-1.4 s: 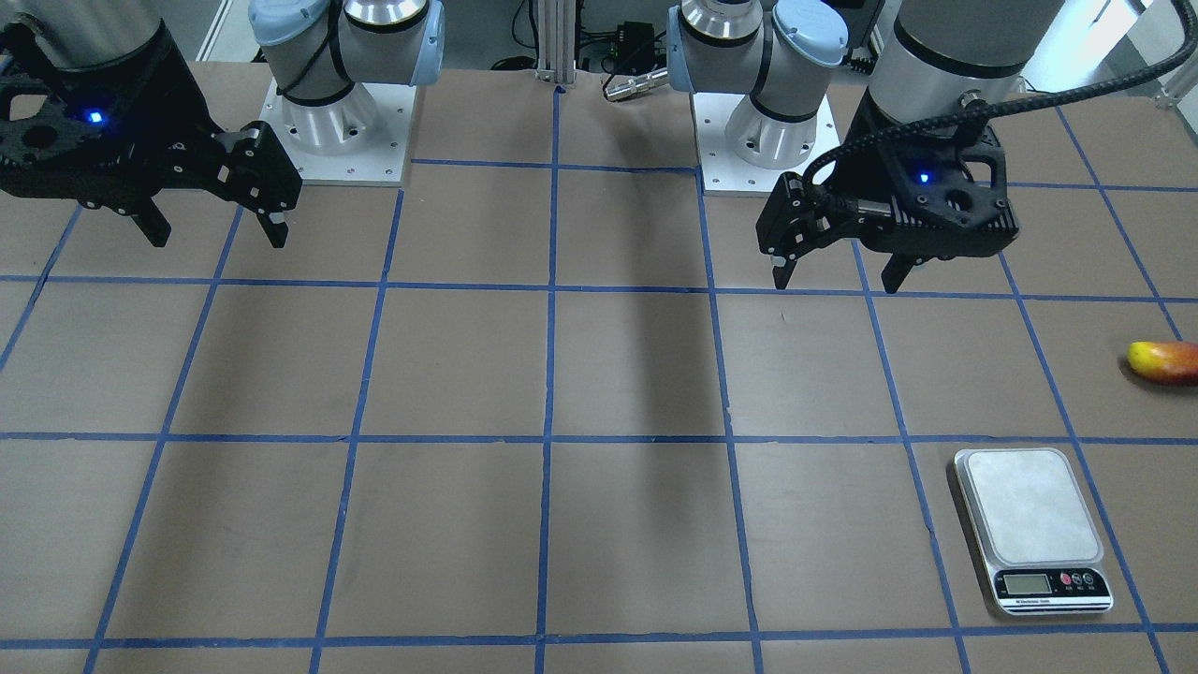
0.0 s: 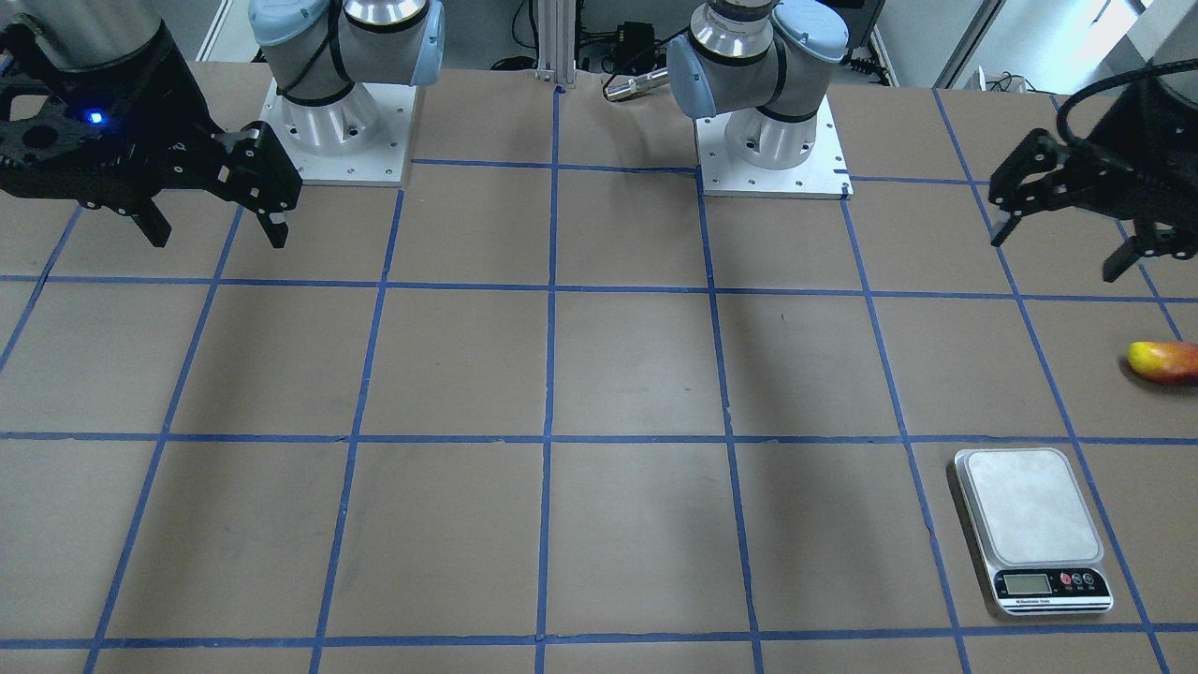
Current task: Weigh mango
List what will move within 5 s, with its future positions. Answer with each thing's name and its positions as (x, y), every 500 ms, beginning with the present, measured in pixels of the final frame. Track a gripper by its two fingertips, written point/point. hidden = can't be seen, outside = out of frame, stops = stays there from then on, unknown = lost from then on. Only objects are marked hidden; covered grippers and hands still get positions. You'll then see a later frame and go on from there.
red and yellow mango: (1174, 363) (1174, 363) (1174, 363) (1174, 363) (1174, 363) (1174, 363) (1180, 363) (1188, 362) (1196, 361) (1168, 420) (1140, 479)
robot's left gripper: (1098, 275)/(996, 242) outside/(1148, 227) outside outside outside (1196, 392)/(1179, 338) (1169, 396)/(1153, 344) (1169, 395)/(1157, 358) (1196, 394)/(1182, 357) outside (1171, 517)/(1149, 468)

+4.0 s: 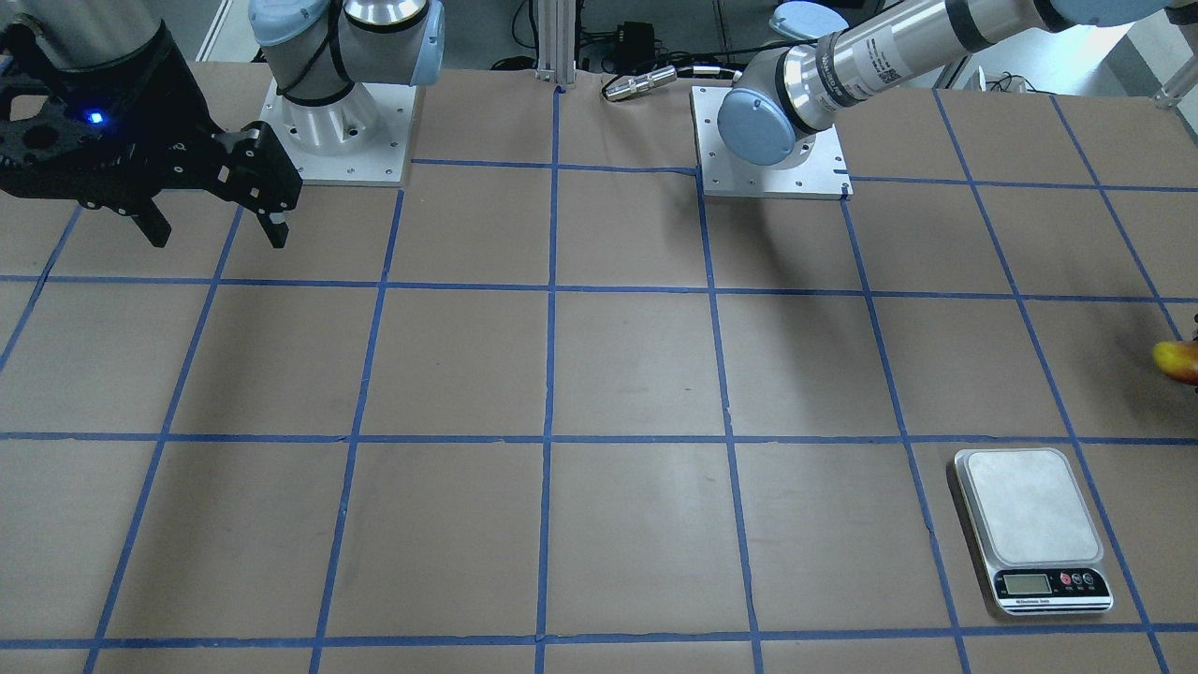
red and yellow mango: (1196, 361) (1168, 420) (1140, 479) (1091, 504) (1061, 511) stops
robot's left gripper: (1196, 394)/(1182, 357) outside (1171, 517)/(1149, 468) (1081, 542)/(1057, 492) (1055, 541)/(1031, 494) (1057, 552)/(1026, 490) (1094, 525)/(1052, 454) (1145, 403)/(1090, 331) (1140, 274)/(1072, 208) (1095, 246)/(1009, 199) (970, 250)/(877, 224)

